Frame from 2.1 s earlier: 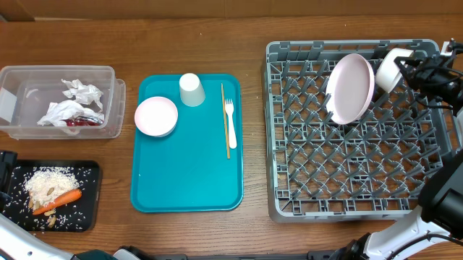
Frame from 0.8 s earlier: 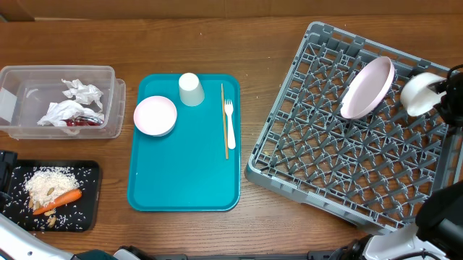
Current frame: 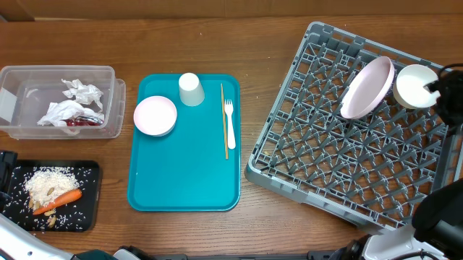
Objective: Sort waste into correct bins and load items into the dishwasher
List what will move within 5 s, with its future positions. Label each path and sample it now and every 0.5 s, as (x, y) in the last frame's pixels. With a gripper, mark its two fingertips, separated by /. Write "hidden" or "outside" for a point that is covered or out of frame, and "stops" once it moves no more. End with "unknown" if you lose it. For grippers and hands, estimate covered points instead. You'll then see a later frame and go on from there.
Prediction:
white bowl: (416, 87) (416, 87) (416, 87) (418, 88) (419, 89) (415, 84) (416, 84) (416, 84) (416, 84) (420, 80) (427, 74)
gray dishwasher rack: (365, 129) (365, 129) (365, 129) (365, 129) (365, 129) (365, 129) (365, 129) (365, 129) (365, 129) (366, 124) (369, 116)
pink plate: (367, 87) (367, 87) (367, 87) (367, 87) (367, 87) (367, 87) (367, 87) (367, 87) (367, 87) (372, 81) (378, 71)
robot's right gripper: (425, 87)/(435, 106) (421, 96)/(422, 98) (418, 108)/(419, 108) (414, 115)/(414, 115) (409, 120)/(409, 120) (414, 119)/(414, 119) outside outside (459, 130)/outside (457, 138)/outside (462, 134)/outside

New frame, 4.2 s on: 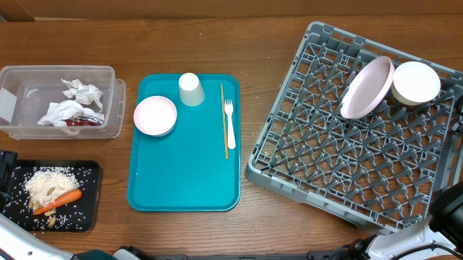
white bowl: (416, 84) (422, 78) (429, 72) (435, 69) (437, 72) (441, 81) (441, 88) (437, 90) stops
gray dishwasher rack: (365, 129) (367, 121) (370, 113) (371, 106) (370, 103) (370, 107) (368, 110) stops
pink plate: (367, 87) (374, 78) (380, 68) (386, 60) (389, 59) (394, 62) (395, 66) (395, 71) stops
robot's right gripper: (462, 133)/outside (458, 138)/outside outside outside outside outside outside outside (387, 79)/(405, 93) (283, 103)/(307, 97) (270, 122)/(287, 115)

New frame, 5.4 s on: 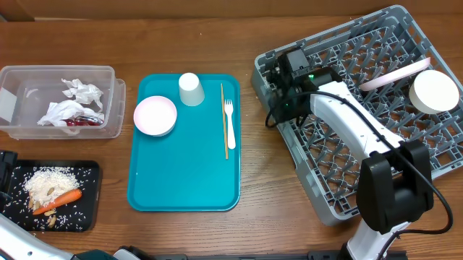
white bowl: (434, 92) (442, 96) (449, 100) (455, 103) hidden (455, 103) (455, 103) (453, 104) (450, 105) (454, 105) (455, 107)
gray dishwasher rack: (368, 112) (374, 110) (380, 108) (385, 107) stops
pink plate: (395, 74) (406, 75) (416, 76) (425, 77) stops
robot's right gripper: (277, 113)/(285, 110) (296, 89)/(298, 89) (300, 80)/(302, 80) (293, 79)/(307, 82) (387, 45)/(425, 66) outside outside (449, 111)/(459, 128) (450, 131)/(450, 131) outside (441, 97)/(459, 109)

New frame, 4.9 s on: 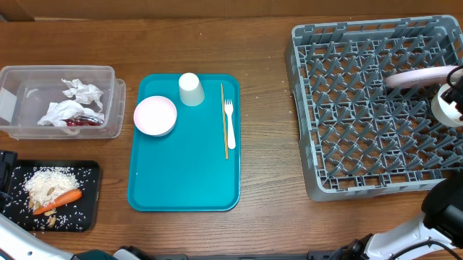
white bowl: (454, 105) (456, 114) (458, 122) (446, 106) (376, 81) (337, 75) (331, 75) (334, 73) (330, 75) (332, 78) (340, 87)
robot's right gripper: (443, 96)/(461, 109) (435, 106)/(444, 112) (443, 111)/(444, 111) (453, 85)/(453, 85) (383, 69)/(383, 69) (334, 66)/(334, 66) (329, 65)/(329, 65) (333, 61)/(333, 61) (330, 61)/(330, 61) (331, 67)/(331, 67) (351, 73)/(352, 76)

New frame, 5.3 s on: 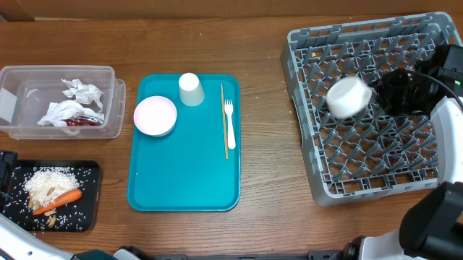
wooden chopstick: (224, 121) (224, 121) (224, 121) (224, 121) (224, 121) (221, 122) (220, 122) (220, 122) (216, 122) (223, 118) (268, 79)
robot's right gripper: (370, 87)/(378, 100) (359, 82)/(375, 99) (244, 93)/(273, 92) (208, 126)/(229, 122) (211, 123)/(229, 121) (211, 128)/(226, 125) (214, 125)/(225, 123) (220, 125)/(228, 124) (214, 132)/(220, 131) (221, 132)/(221, 132) (250, 85)/(250, 85)

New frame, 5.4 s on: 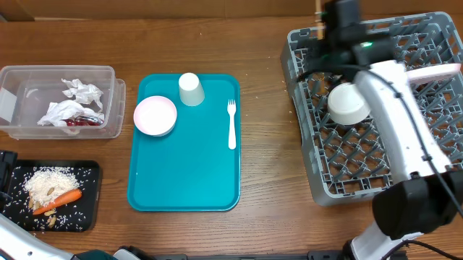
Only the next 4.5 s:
wooden chopstick: (320, 30) (323, 50) (313, 73) hidden hidden hidden hidden hidden hidden hidden
white plastic fork: (231, 124) (231, 124) (231, 124) (231, 124) (231, 124) (231, 124) (231, 124) (228, 124) (220, 124) (211, 125)
robot's right gripper: (325, 57)/(325, 57) (330, 63)/(331, 63) (315, 81)/(316, 81) (309, 80)/(324, 80) (233, 89)/(255, 88) (223, 118)/(240, 118) (219, 124)/(236, 124) (223, 122)/(230, 122) (226, 123)/(227, 123) (224, 132)/(229, 132)

